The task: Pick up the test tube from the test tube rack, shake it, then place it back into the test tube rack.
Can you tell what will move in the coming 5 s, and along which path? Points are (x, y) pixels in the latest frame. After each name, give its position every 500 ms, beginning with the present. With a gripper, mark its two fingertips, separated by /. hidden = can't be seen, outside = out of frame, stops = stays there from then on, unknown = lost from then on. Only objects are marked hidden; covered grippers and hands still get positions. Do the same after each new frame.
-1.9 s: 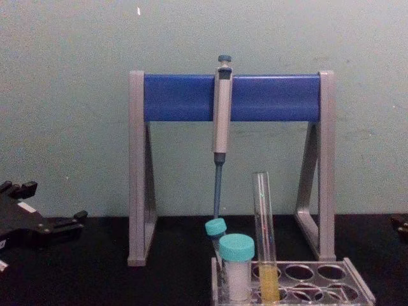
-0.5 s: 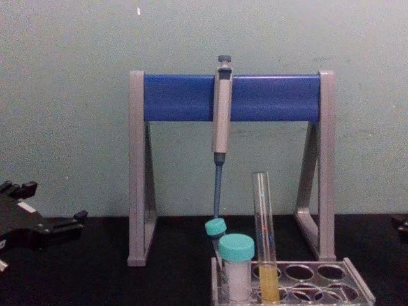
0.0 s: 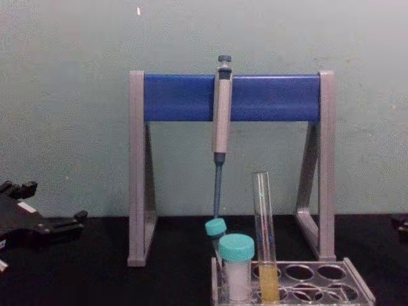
robot's right gripper: (396, 219)/outside (396, 219)/outside (398, 222)/outside (375, 236)/outside (318, 240)/(365, 215) (265, 228)/(310, 207) (245, 226)/(288, 208) (243, 225)/(286, 207) (245, 224)/(283, 208) (256, 219)/(274, 212) (262, 218)/(272, 214)

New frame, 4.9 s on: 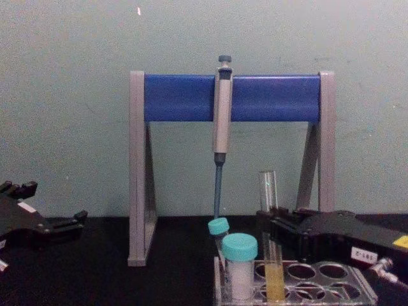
glass test tube with yellow liquid: (272, 242) (274, 241) (277, 237) (281, 227) (289, 189) (296, 154) (319, 164) (303, 164) (294, 152) (314, 144) (334, 167)
robot's right gripper: (262, 218)/(272, 214) (262, 218)/(272, 213) (269, 210)/(280, 205) (273, 199)/(284, 193) (281, 151)/(293, 146) (289, 120)/(301, 116) (290, 119)/(301, 115) (289, 135)/(300, 131) (288, 112)/(299, 109) (307, 111)/(319, 108) (330, 132)/(342, 127)

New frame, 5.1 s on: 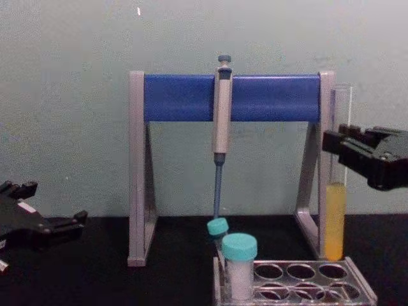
glass test tube with yellow liquid: (337, 172) (295, 173) (301, 164) (307, 155) (309, 151) (334, 154) (333, 175) (294, 165) (307, 159) (311, 157) (310, 157)
robot's right gripper: (328, 138)/(339, 132) (289, 134)/(300, 130) (298, 116)/(309, 113) (304, 117)/(315, 114) (305, 118)/(317, 114) (331, 118)/(342, 115) (327, 136)/(339, 132) (289, 127)/(300, 124) (305, 122)/(317, 119) stops

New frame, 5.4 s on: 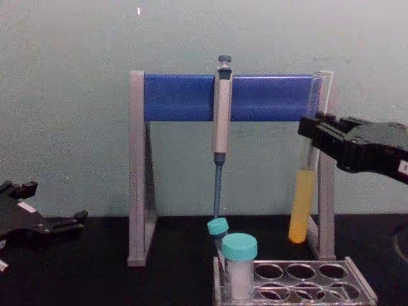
glass test tube with yellow liquid: (310, 157) (303, 173) (296, 189) (289, 205) (284, 217) (280, 228) (277, 236) (278, 241) (278, 243) (274, 242) (269, 242)
robot's right gripper: (304, 122)/(315, 119) (283, 139)/(293, 135) (280, 159)/(290, 154) (282, 165)/(292, 160) (278, 176)/(288, 171) (272, 195)/(281, 189) (269, 209)/(279, 204) (270, 221)/(280, 215) (271, 222)/(280, 217) (264, 225)/(284, 214) (254, 231)/(292, 209)

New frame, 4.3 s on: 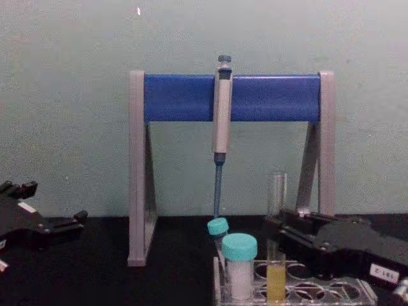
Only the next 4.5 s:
robot's right gripper: (268, 224)/(281, 216) (257, 229)/(289, 211) (253, 232)/(294, 208) (279, 155)/(325, 136) (367, 155)/outside (377, 245)/outside (374, 273)/outside stops

